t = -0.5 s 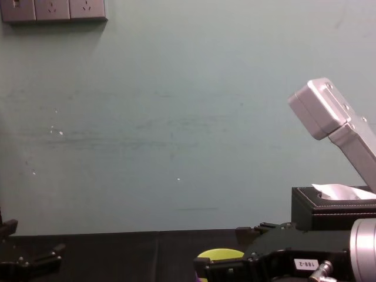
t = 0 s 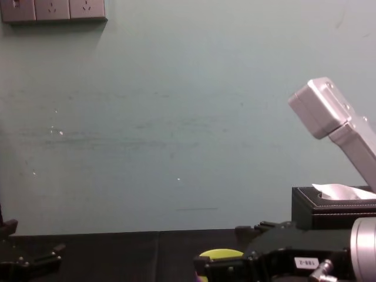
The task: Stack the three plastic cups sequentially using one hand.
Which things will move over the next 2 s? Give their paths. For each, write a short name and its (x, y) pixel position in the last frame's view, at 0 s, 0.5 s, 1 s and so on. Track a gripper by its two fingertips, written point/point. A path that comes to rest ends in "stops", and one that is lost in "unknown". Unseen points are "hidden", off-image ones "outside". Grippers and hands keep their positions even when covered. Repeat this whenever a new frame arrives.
right gripper: (199, 266)/(240, 235) (258, 221)/(303, 201) (268, 218)/(312, 198) (265, 219)/(309, 199) (264, 219)/(308, 199)

